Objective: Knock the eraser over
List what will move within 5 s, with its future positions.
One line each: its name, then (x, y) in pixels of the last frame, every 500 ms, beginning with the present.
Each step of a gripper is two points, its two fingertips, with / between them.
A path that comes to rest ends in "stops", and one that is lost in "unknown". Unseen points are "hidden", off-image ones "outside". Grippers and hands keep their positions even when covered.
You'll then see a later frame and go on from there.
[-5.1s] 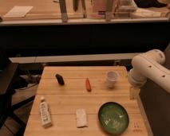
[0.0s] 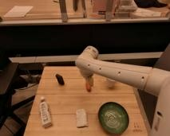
robot's right gripper: (89, 86)/(79, 72) (86, 87)/(76, 73) (83, 87)/(72, 74) (81, 88)/(70, 74) (77, 85)/(69, 77) (71, 82)/(69, 80) (68, 82)/(67, 81) (67, 83)/(66, 82) (66, 83)/(65, 82) (66, 84)/(64, 83) (65, 84)/(63, 83)

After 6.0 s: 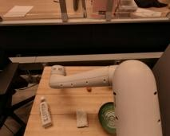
robot's right gripper: (62, 84)/(61, 83) (70, 86)/(69, 85) (77, 85)/(76, 83) (71, 82)/(70, 80) (69, 82)/(69, 80) (66, 81)/(65, 80) (64, 81)/(63, 80) (62, 82)/(61, 81) (61, 82)/(60, 81) (59, 83)/(58, 81) (58, 83)/(57, 82)

